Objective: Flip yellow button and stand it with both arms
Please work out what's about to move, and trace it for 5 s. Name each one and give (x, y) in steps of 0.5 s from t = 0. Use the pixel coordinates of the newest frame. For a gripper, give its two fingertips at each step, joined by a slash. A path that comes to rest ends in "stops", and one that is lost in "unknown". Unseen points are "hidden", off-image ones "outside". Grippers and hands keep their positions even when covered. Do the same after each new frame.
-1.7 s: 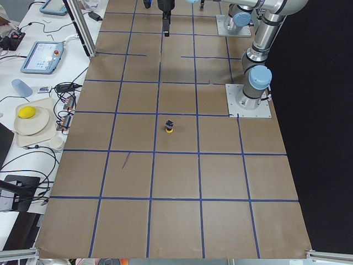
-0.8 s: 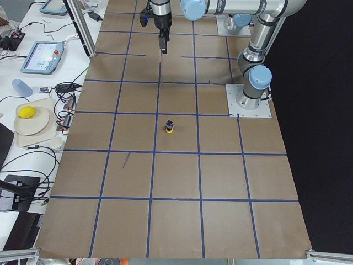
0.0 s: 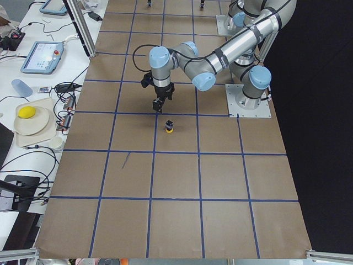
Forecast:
yellow push button with black body: (169, 126) (169, 126) (169, 126) (169, 126) (168, 126) (168, 121) (169, 93) hidden hidden hidden hidden
robot's left gripper: (161, 113)/(170, 101) (164, 124)/(174, 112) (163, 133)/(174, 123) (166, 133)/(175, 123) (167, 131)/(174, 122) (167, 126)/(170, 122) (168, 99)/(171, 94) (174, 60)/(176, 54) (175, 23)/(176, 17) outside outside

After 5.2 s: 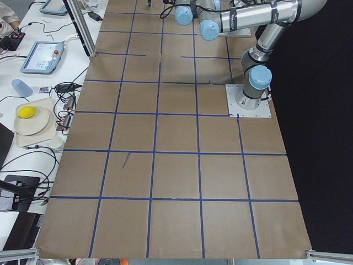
robot's left gripper: outside outside outside outside outside outside outside outside (175, 3)/outside (167, 33)/(166, 17) (166, 50)/(166, 38)

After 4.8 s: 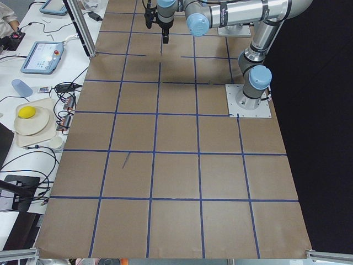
robot's left gripper: (165, 45)/(165, 31) (166, 51)/(167, 41) (167, 42)/(168, 32) (167, 44)/(169, 34) (167, 44)/(169, 34) stops
robot's right gripper: outside outside outside (174, 1)/outside (174, 2)/(173, 0) (175, 2)/(173, 1) (176, 1)/outside outside outside outside outside

